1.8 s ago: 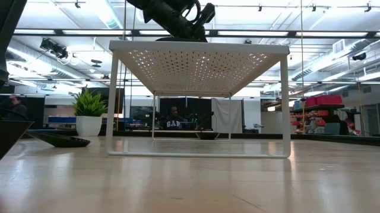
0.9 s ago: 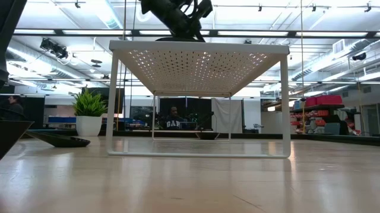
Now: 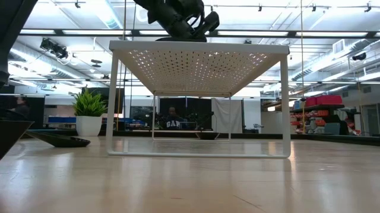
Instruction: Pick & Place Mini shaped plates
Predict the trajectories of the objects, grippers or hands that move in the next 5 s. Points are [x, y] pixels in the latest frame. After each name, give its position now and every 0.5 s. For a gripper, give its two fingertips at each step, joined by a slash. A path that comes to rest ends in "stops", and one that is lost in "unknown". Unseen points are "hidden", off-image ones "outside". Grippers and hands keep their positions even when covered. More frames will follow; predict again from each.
robot's left gripper: [211, 64]/[212, 64] [210, 69]/[211, 69] [210, 70]/[210, 69] [209, 71]/[212, 68] [210, 70]/[214, 66] [217, 50]/[221, 46] [212, 23]/[216, 18] [195, 20]/[198, 14] [125, 42]/[127, 38] [79, 87]/[79, 84] [57, 103]/[57, 94]

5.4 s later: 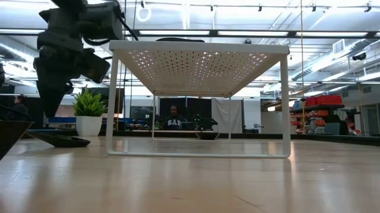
black leaf-shaped mini plate: [59, 140] [59, 140] [59, 140] [59, 140] [58, 140] [56, 140] [59, 125] [74, 84] [105, 52] [148, 30] [190, 10]
robot's left gripper: [51, 116]/[51, 108] [48, 131]/[46, 126] [42, 137]/[39, 133] [41, 136]/[39, 134] [39, 135]/[39, 134] [35, 133]/[35, 132] [41, 119]/[41, 118] [47, 80]/[47, 80] [89, 32]/[89, 32] [123, 31]/[124, 31] [191, 5]/[191, 4]

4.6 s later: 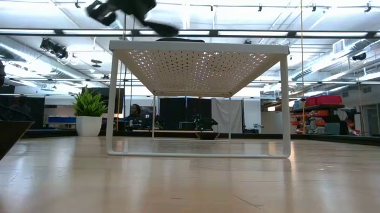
black leaf-shaped mini plate: [159, 28] [197, 5] [200, 3] [200, 4] [198, 7] [196, 15] [194, 19] [193, 20] [194, 24] [197, 22] [199, 21]
robot's left gripper: [141, 26]/[141, 26] [194, 4]/[194, 3] [198, 1]/[198, 1] [200, 1]/[200, 1] [198, 6]/[198, 5] [193, 14]/[193, 14] [190, 18]/[190, 18] [188, 20]/[188, 20] [188, 23]/[188, 23] [191, 21]/[191, 21] [192, 20]/[192, 20]
robot's right gripper: outside outside outside outside outside outside/[221, 16] [206, 3]/[213, 26] [200, 11]/[206, 31] [198, 12]/[204, 30] [198, 14]/[204, 30] [199, 16]/[203, 27]

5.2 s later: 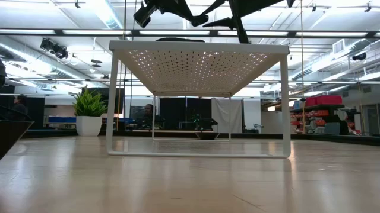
black leaf-shaped mini plate: [199, 20] [201, 18] [202, 17] [202, 16] [203, 13] [207, 7] [220, 4] [230, 2] hidden hidden [245, 22]
robot's left gripper: [192, 20]/[192, 20] [195, 17]/[195, 17] [195, 16]/[195, 16] [195, 16]/[195, 16] [197, 14]/[202, 7] outside outside outside outside outside outside
robot's right gripper: [199, 17]/[203, 26] [199, 17]/[202, 25] [199, 17]/[202, 24] [199, 17]/[201, 21] [199, 16]/[201, 20] [202, 12]/[203, 16] [214, 2]/[214, 6] [225, 4]/[225, 9] outside outside [222, 2]/[220, 7]

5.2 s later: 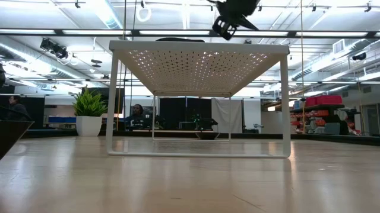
black leaf-shaped mini plate: [245, 22] [242, 38] [242, 33] [242, 28] [240, 34] [237, 40] [230, 44] [232, 43] [238, 42] hidden hidden
robot's right gripper: [224, 13]/[222, 18] [226, 34]/[223, 38] [217, 13]/[214, 17] [222, 21]/[219, 25] [224, 36]/[221, 40] [227, 42]/[223, 45] [222, 44]/[219, 46] [225, 41]/[221, 43] [226, 39]/[222, 41] [225, 44]/[219, 47] [225, 42]/[217, 47]

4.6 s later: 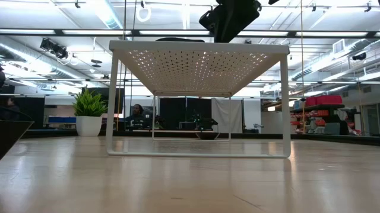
robot's right gripper: [225, 44]/[218, 47] [225, 39]/[217, 44] [213, 12]/[210, 20] outside/[200, 5] [188, 11]/[189, 16] [207, 36]/[212, 43] [221, 65]/[229, 73] [226, 90]/[232, 95] [220, 111]/[226, 117] [214, 122]/[221, 128] [213, 124]/[220, 129]

